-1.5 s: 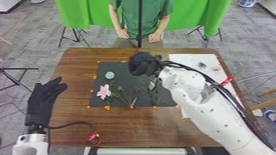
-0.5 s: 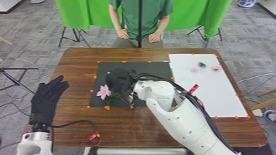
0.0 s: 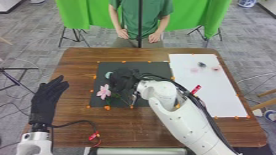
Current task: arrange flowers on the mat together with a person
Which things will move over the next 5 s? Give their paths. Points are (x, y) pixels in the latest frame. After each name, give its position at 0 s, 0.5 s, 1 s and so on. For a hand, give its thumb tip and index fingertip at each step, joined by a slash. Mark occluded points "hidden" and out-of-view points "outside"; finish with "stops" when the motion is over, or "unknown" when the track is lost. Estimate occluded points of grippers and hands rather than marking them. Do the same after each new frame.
small pink flower: (194, 70) hidden hidden hidden (194, 70) (194, 70) (188, 72) (155, 81) (128, 88) stops
left robot hand: (68, 85)/(63, 77) (68, 85)/(62, 77) (68, 85)/(62, 77) (71, 84)/(66, 76) (76, 84)/(72, 76) (80, 83)/(75, 75) (82, 82)/(77, 74) (81, 83)/(77, 75) (80, 84)/(76, 76) stops
right robot hand: (113, 89)/(110, 83) (137, 67)/(134, 58) (162, 45)/(158, 34) (186, 66)/(195, 52) (184, 83)/(197, 69) (183, 83)/(197, 69) (182, 81)/(196, 67) (181, 82)/(194, 68) (179, 83)/(192, 69) (190, 76)/(201, 63) (212, 62)/(217, 51)
human hand on the left: (127, 34)/(128, 38) (128, 33)/(128, 37) (128, 32)/(129, 37) (125, 35)/(125, 40) (140, 48)/(144, 52) (163, 56)/(166, 56) (175, 60)/(177, 58) (145, 61)/(144, 61) (123, 55)/(119, 59) (127, 36)/(126, 40) (126, 35)/(127, 40)

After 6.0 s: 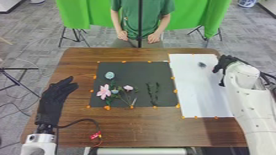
small pink flower: hidden (216, 69) (212, 62) (186, 69) (160, 75) (150, 78) (151, 79) (152, 80) stops
right robot hand: (217, 71)/(213, 71) (218, 71)/(215, 69) (213, 66)/(214, 60) (189, 71)/(188, 66) (164, 77)/(162, 71) (155, 80)/(152, 74) (155, 80)/(152, 75) (157, 81)/(154, 76) (162, 73)/(159, 69) (184, 60)/(182, 53) (206, 65)/(213, 54)
human hand on the left: (126, 35)/(127, 40) (126, 35)/(127, 40) (126, 35)/(127, 40) (126, 35)/(127, 40) (126, 35)/(127, 40) (126, 35)/(127, 40) (126, 35)/(127, 40) (126, 35)/(127, 40) (126, 35)/(127, 40) (133, 29)/(135, 33) (164, 32)/(169, 34)

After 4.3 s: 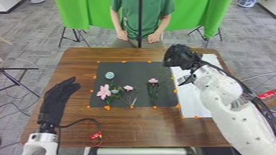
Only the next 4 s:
dark blue flower: hidden (202, 65) (202, 65) (188, 73) (175, 82) (161, 90) stops
right robot hand: (166, 65)/(164, 62) (210, 52)/(210, 40) (201, 86)/(218, 73) (198, 86)/(214, 74) (196, 87)/(210, 74) (193, 87)/(206, 74) (192, 87)/(204, 75) (190, 88)/(202, 75) (189, 88)/(201, 76)
human hand on the left: (126, 35)/(127, 40) (144, 19)/(147, 22) (193, 53)/(200, 53) (181, 64)/(188, 66) (170, 76)/(175, 79) (158, 88)/(163, 93) (146, 67)/(150, 72) (134, 46)/(136, 51) (127, 34)/(128, 38)

